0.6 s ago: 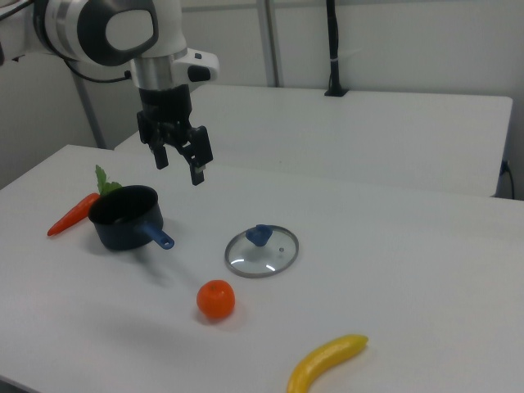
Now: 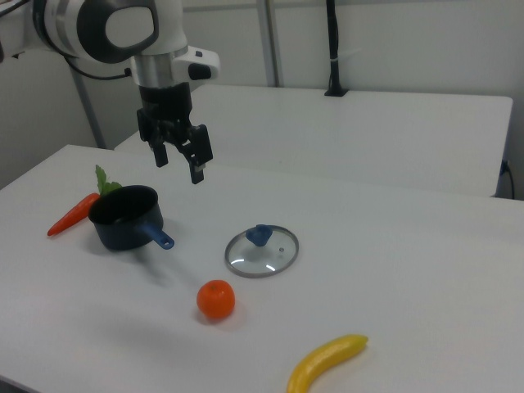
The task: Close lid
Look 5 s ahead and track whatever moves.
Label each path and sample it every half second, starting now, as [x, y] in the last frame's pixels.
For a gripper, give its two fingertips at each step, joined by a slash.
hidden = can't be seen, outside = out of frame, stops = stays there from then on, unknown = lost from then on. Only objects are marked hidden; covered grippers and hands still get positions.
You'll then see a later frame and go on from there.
glass lid with blue knob: [261, 251] [261, 251] [261, 251] [261, 251] [261, 251] [261, 251] [261, 251] [263, 245] [265, 236] [267, 226] [259, 216]
gripper: [198, 181]/[166, 166] [209, 175]/[177, 157] [245, 182]/[215, 164] [276, 219]/[250, 201] [270, 235]/[248, 217] [271, 241]/[249, 223] [269, 242]/[250, 227] [268, 242]/[252, 230] [268, 241]/[254, 231] [272, 227]/[258, 217] [271, 204]/[257, 193]

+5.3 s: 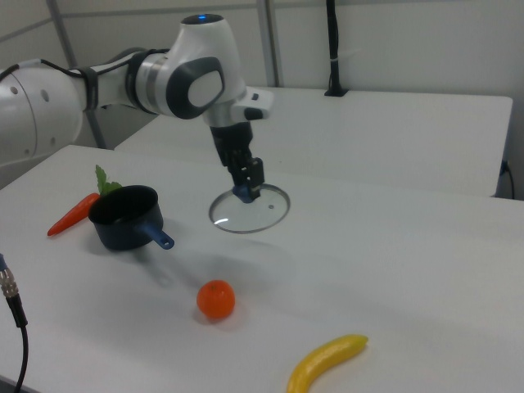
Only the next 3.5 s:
glass lid with blue knob: [250, 208] [194, 200] [139, 193] [127, 195] [124, 199] stops
gripper: [258, 198]/[244, 187] [193, 180]/[179, 172] [140, 177]/[126, 170] [133, 186]/[120, 179] [124, 193]/[111, 186] [126, 192]/[112, 186] [129, 190]/[108, 179] [150, 161]/[129, 150]

